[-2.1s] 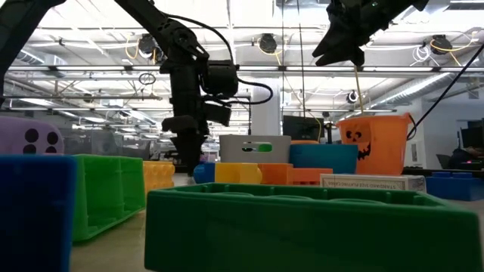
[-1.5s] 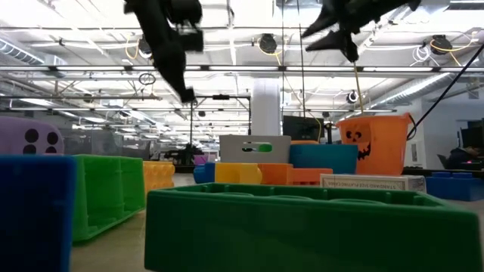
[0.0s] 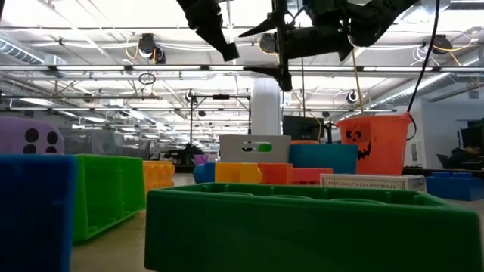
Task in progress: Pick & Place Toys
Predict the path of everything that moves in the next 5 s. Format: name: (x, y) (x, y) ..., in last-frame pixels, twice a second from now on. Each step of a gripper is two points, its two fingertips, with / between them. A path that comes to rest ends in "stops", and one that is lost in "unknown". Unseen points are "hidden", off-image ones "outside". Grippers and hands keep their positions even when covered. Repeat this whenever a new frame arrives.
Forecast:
small dark green cube: (230, 52) (235, 56) (240, 59) (241, 61) (244, 67) (252, 90) (248, 109) (246, 132) (248, 146) hidden hidden
robot's left gripper: (230, 57)/(230, 57) (240, 57)/(240, 57) (242, 56)/(243, 55) (242, 55)/(243, 55) (242, 50)/(244, 49) (236, 28)/(239, 21) outside outside outside outside outside
robot's right gripper: (239, 37)/(243, 67) (237, 39)/(241, 68) (238, 46)/(241, 67) (239, 50)/(241, 66) (242, 58)/(245, 71) (250, 80)/(254, 91) (241, 101)/(246, 111) (235, 134)/(240, 138) (238, 141)/(243, 144) (236, 99)/(243, 107) (251, 28)/(254, 43)

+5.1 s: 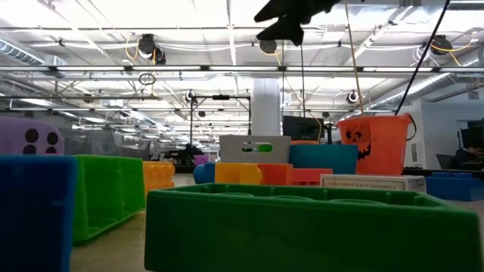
red building block: hidden hidden hidden hidden hidden hidden hidden hidden hidden (110, 135) (165, 86)
robot's left gripper: outside outside (81, 97)/(87, 84) (84, 139)/(90, 134) (74, 160)/(79, 158) (70, 162)/(73, 159) (56, 179)/(57, 180) (61, 179)/(59, 181) (61, 180)/(58, 181) (80, 164)/(77, 163) (158, 95)/(156, 87)
robot's right gripper: (254, 19)/(257, 37) outside/(248, 8) outside (247, 5)/(257, 27) (254, 27)/(264, 47) (261, 43)/(270, 61) (261, 43)/(270, 61) (261, 43)/(270, 61) (261, 43)/(270, 61) (261, 44)/(270, 60) outside/(248, 19)

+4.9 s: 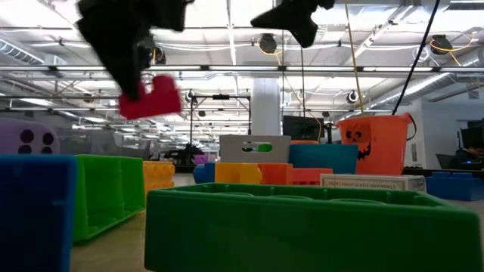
red building block: (150, 99) (205, 50) (227, 25) (231, 20) (231, 20) (229, 19) (238, 37) (244, 91) (248, 135) (245, 142) (243, 148)
robot's left gripper: (140, 109)/(137, 102) (199, 53)/(200, 41) (221, 31)/(222, 18) (221, 31)/(223, 18) (222, 32)/(224, 14) (213, 18)/outside outside outside outside stops
robot's right gripper: outside/(251, 23) outside/(245, 20) outside/(231, 30) outside/(233, 33) (234, 13)/(235, 30) (232, 16)/(234, 32) (240, 35)/(244, 45) (251, 91)/(256, 97) (248, 139)/(253, 142) (241, 146)/(245, 149) (239, 142)/(246, 147)

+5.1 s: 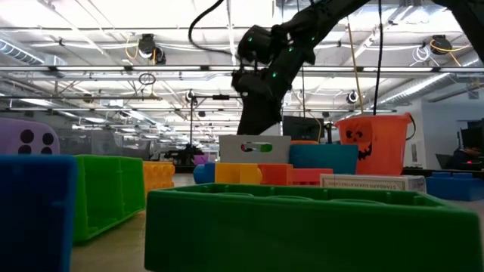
robot's left gripper: outside outside outside outside outside outside outside outside outside (41, 140)/(17, 130) (165, 55)/(163, 41)
robot's right gripper: (239, 134)/(246, 139) (239, 47)/(245, 60) outside/(251, 20) outside/(263, 25) outside/(266, 33) outside/(266, 35) (263, 4)/(265, 39) (259, 10)/(262, 43) (258, 13)/(261, 45) (256, 9)/(260, 42) (244, 25)/(255, 56)

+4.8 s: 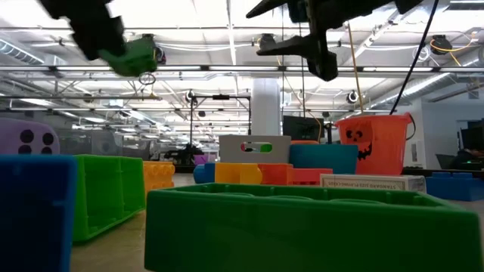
small green building block: (129, 57) (188, 26) (228, 20) (246, 27) (246, 26) (243, 23) (239, 19) (243, 68) (244, 123) (247, 142) hidden
robot's left gripper: (130, 71)/(124, 55) (201, 36)/(201, 23) (221, 37)/(222, 27) (245, 35)/(247, 26) (243, 37)/(246, 28) outside outside outside outside stops
robot's right gripper: (247, 18)/(257, 51) (240, 20)/(250, 51) (236, 11)/(244, 43) (238, 18)/(247, 49) (240, 28)/(244, 41) (234, 18)/(237, 31) (230, 14)/(233, 24) (240, 65)/(244, 71) (235, 127)/(240, 132) (240, 139)/(245, 142) (235, 124)/(244, 132)

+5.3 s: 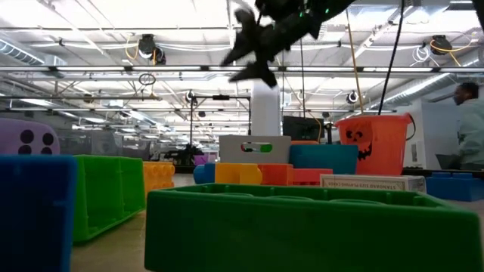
robot's left gripper: outside outside outside (130, 41)/(158, 11) (134, 119)/(169, 110) (119, 159)/(156, 159) (118, 167)/(151, 169) (126, 168)/(143, 168) (123, 170)/(146, 171) (102, 183)/(134, 187) (108, 193)/(126, 195)
robot's right gripper: (221, 66)/(228, 80) outside outside outside outside outside stops

